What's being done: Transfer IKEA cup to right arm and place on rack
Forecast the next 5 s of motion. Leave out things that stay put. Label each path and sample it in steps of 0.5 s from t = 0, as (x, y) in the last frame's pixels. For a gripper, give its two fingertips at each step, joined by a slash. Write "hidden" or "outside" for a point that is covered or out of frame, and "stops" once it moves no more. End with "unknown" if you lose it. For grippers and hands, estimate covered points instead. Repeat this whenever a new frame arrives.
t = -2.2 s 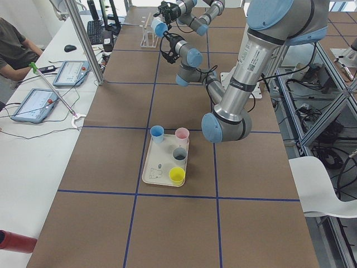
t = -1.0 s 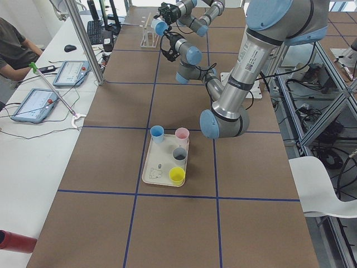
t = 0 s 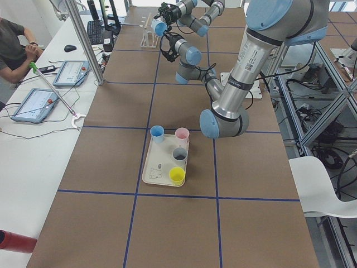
light blue cup: (159, 27) (155, 24) (151, 22) (141, 13) (132, 2) (140, 0) (142, 3) (143, 6) (142, 9) stops
robot's left gripper: (164, 33)/(164, 33) (167, 35)/(162, 30) (169, 38)/(160, 28) (167, 41)/(160, 30) (166, 44)/(159, 32) (165, 46)/(159, 33) (165, 48)/(159, 35) (165, 48)/(159, 36) (165, 50)/(159, 37) (165, 51)/(159, 38) (165, 53)/(159, 40)
robot's right gripper: (155, 19)/(158, 33) (154, 21)/(156, 31) (148, 15)/(150, 25) (134, 8)/(136, 14) outside outside outside (139, 6)/(142, 1) (139, 9)/(141, 4) (138, 12)/(141, 7) (137, 13)/(139, 8)

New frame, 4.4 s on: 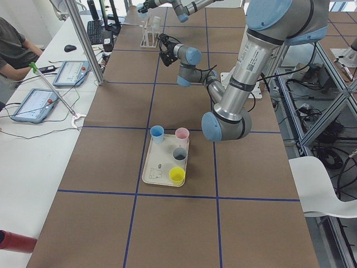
light blue cup: (142, 11) (141, 12) (141, 12) (141, 13) (141, 13) (142, 15) (143, 18) stops
robot's left gripper: (165, 51)/(159, 38) (165, 53)/(159, 40) (165, 53)/(159, 41) (165, 54)/(159, 41) (165, 54)/(159, 42) (165, 54)/(159, 42) (165, 54)/(159, 42) (165, 54)/(159, 42) (166, 52)/(160, 40) (167, 49)/(162, 35) (160, 62)/(157, 45)
robot's right gripper: (139, 12)/(141, 6) (137, 13)/(140, 8) (138, 14)/(140, 9) (138, 14)/(140, 8) (138, 14)/(141, 9) (139, 15)/(141, 10) (140, 16)/(142, 11) (141, 17)/(144, 10) (139, 15)/(142, 9) (139, 2)/outside outside

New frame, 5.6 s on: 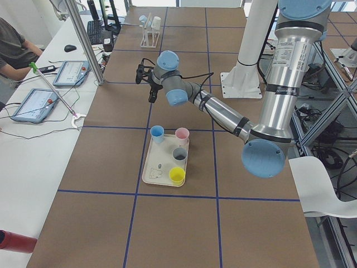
light blue cup: (157, 134) (157, 134) (157, 134) (157, 134) (157, 134) (157, 134) (154, 132) (148, 128) (141, 123) (136, 109) (133, 85)
robot's left gripper: (151, 98)/(153, 82) (147, 121)/(153, 108) (148, 134)/(155, 122) (150, 139)/(158, 127) (151, 142)/(158, 131) (153, 142)/(158, 134) (154, 141)/(159, 134) (156, 137)/(156, 136) (143, 133)/(143, 132) (131, 109)/(131, 109) (134, 84)/(134, 84)
robot's right gripper: outside (148, 3)/(152, 7) (147, 6)/(151, 11) stops

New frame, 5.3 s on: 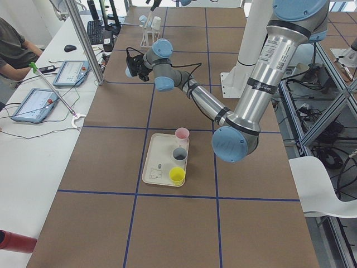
light blue cup: (131, 70) (133, 61) (135, 53) (139, 46) (147, 44) (153, 42) (155, 39) (156, 37) (157, 36) stops
robot's left gripper: (137, 75)/(136, 75) (142, 61)/(142, 61) (142, 56)/(142, 55) (144, 48)/(143, 48) (151, 44)/(151, 43) (158, 46)/(158, 46) (161, 42)/(160, 42) (160, 42)/(160, 42) (161, 41)/(161, 40) stops
robot's right gripper: (147, 5)/(152, 11) (148, 9)/(152, 16) (151, 16)/(156, 27) (152, 22)/(157, 35) (152, 25)/(157, 37) (153, 25)/(157, 38) stops

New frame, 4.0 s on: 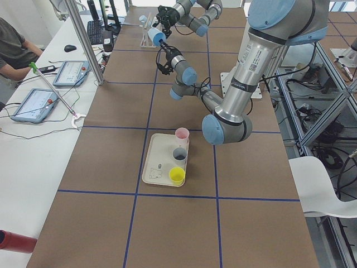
light blue cup: (157, 36) (158, 36) (159, 35) (159, 35) (159, 34) (159, 33) (158, 32) (151, 26) (145, 20) (144, 16) (143, 12)
robot's left gripper: (161, 41)/(161, 40) (162, 41)/(162, 40) (163, 39)/(163, 39) (163, 39)/(163, 39) (163, 38)/(163, 38) (164, 38)/(163, 37) (167, 42)/(161, 35) (168, 43)/(161, 33) (166, 42)/(160, 31) (161, 41)/(157, 26) (159, 45)/(157, 29)
robot's right gripper: (154, 28)/(158, 40) (154, 28)/(158, 40) (154, 28)/(158, 40) (154, 28)/(158, 40) (154, 28)/(158, 40) (153, 30)/(157, 39) (152, 27)/(155, 37) (144, 21)/(147, 30) (138, 15)/(140, 20) (136, 13)/(140, 13) (146, 7)/(149, 3)

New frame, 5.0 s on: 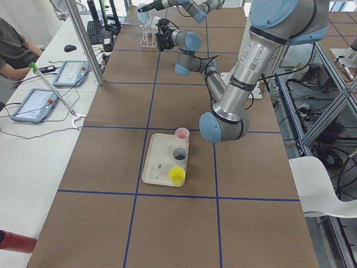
light blue cup: (143, 12) (149, 13) (154, 15) (156, 15) (156, 16) (156, 17) (156, 18) (156, 21) (156, 23) (156, 25) (156, 27)
robot's left gripper: (159, 45)/(157, 29) (159, 51)/(157, 34) (159, 52)/(157, 36) (159, 53)/(157, 37) (160, 53)/(157, 37) (160, 53)/(157, 37) (160, 53)/(157, 37) (160, 54)/(157, 38) (160, 54)/(157, 38) (160, 54)/(157, 38) (162, 56)/(160, 39)
robot's right gripper: (145, 7)/(149, 3) (152, 8)/(154, 4) (153, 15)/(155, 10) (153, 17)/(154, 12) (153, 18)/(155, 13) (153, 18)/(155, 13) (153, 20)/(155, 15) (152, 21)/(154, 16) (153, 22)/(155, 16) (152, 21)/(155, 15) (154, 16)/(155, 10)

